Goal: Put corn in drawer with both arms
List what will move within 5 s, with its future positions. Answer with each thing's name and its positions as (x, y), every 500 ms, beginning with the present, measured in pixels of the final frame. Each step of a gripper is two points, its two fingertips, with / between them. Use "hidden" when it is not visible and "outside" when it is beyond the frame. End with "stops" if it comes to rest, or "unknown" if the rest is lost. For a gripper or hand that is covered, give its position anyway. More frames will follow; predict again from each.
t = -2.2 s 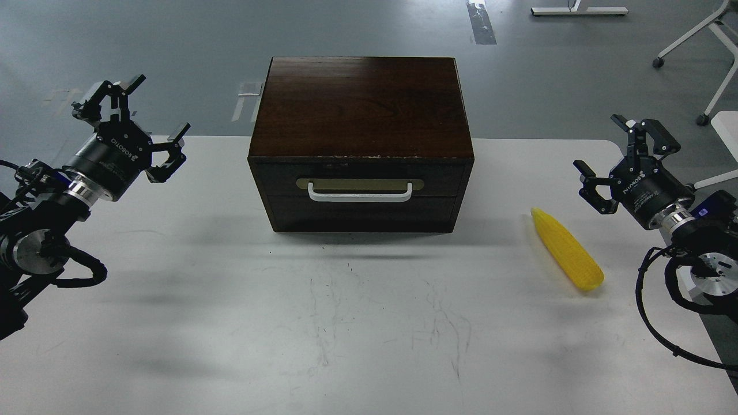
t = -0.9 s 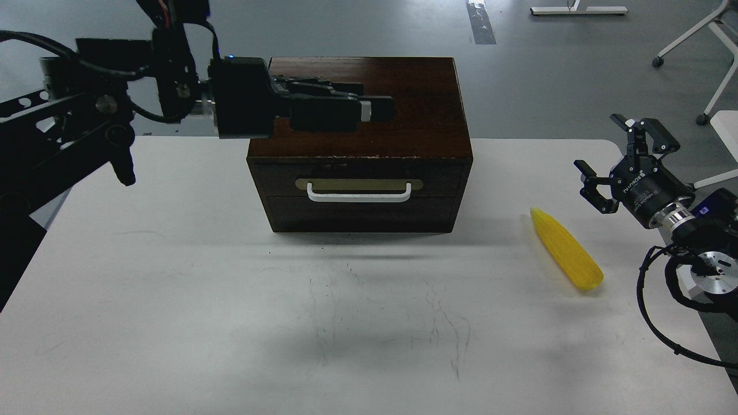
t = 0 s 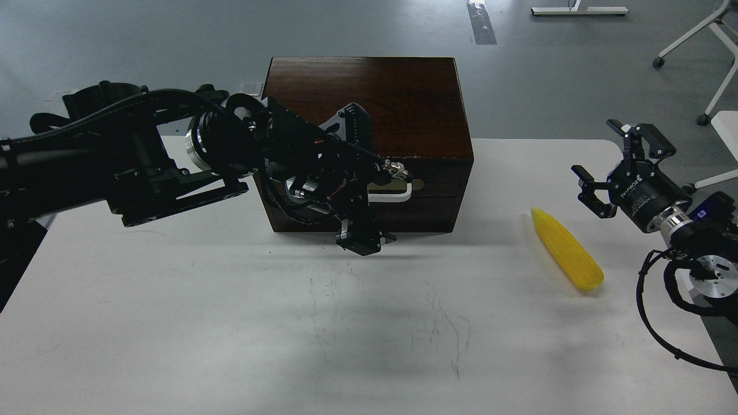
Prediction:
dark wooden drawer with white handle: (360, 181) (360, 181) (360, 181) (360, 182) (361, 189) (361, 196) (360, 202) stops
robot's left gripper: (390, 236)/(384, 183) (376, 239)/(370, 188) (371, 243)/(363, 194) (365, 248)/(357, 200) (373, 274)/(370, 223) (374, 290)/(374, 236) (368, 298)/(368, 244) (369, 288)/(369, 234) (377, 293)/(379, 238) (377, 284)/(383, 228) (413, 229)/(409, 165)
robot's right gripper: (612, 123)/(578, 165) (612, 124)/(578, 166) (611, 129)/(578, 170) (611, 131)/(578, 172) (612, 131)/(578, 172) (612, 133)/(578, 174) (612, 134)/(579, 175) (612, 135)/(579, 176) (612, 137)/(579, 178) stops

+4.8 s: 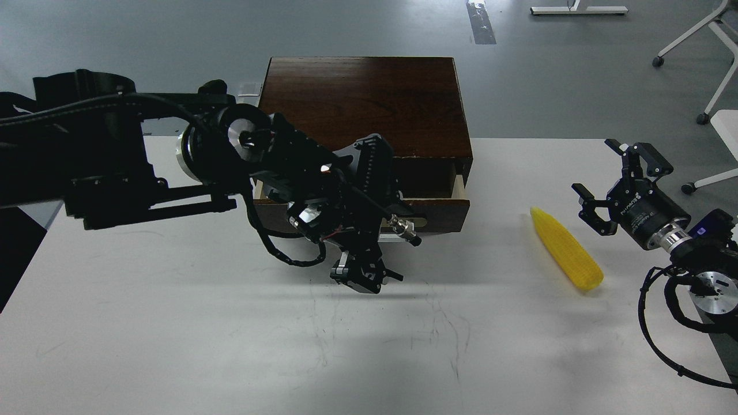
yellow corn cob: (567, 249) (567, 249) (567, 249) (567, 249) (567, 249) (567, 249) (561, 240) (486, 102) (390, 137) (375, 155) (367, 169)
robot's left gripper: (397, 263)/(404, 201) (383, 102)/(356, 97) (156, 24)/(189, 82) (186, 82)/(217, 131) (190, 87)/(221, 136) (190, 83)/(222, 132) (183, 76)/(217, 125) (184, 76)/(218, 125) (183, 77)/(216, 126) (177, 77)/(211, 126) (175, 77)/(208, 127)
robot's right gripper: (611, 142)/(579, 183) (611, 141)/(579, 182) (607, 133)/(587, 177) (591, 184)/(615, 208) (572, 235)/(605, 242) (557, 253)/(577, 254) (565, 250)/(566, 250) (485, 110)/(486, 109) (405, 150)/(406, 149) (384, 168)/(384, 166) (394, 197)/(398, 170)

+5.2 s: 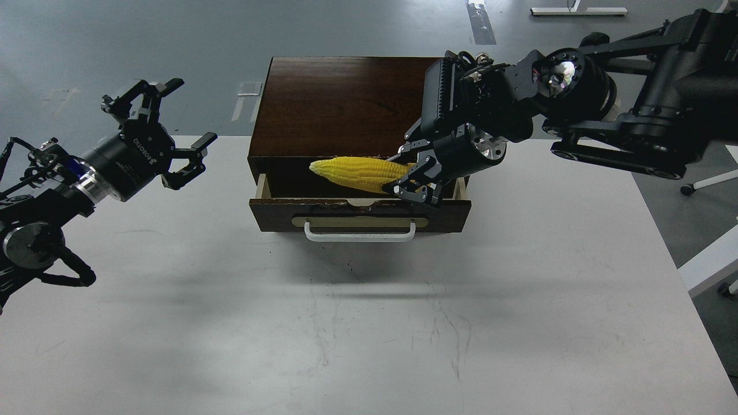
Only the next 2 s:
yellow corn cob: (364, 174) (365, 175) (365, 178) (362, 182) (351, 192)
robot's left gripper: (175, 77)/(208, 127) (175, 79)/(209, 128) (177, 82)/(210, 131) (186, 82)/(219, 130) (189, 94)/(222, 141)
robot's right gripper: (394, 195)/(399, 160) (392, 191)/(399, 148) (426, 65)/(458, 68) (551, 62)/(538, 109) (544, 123)/(524, 166)

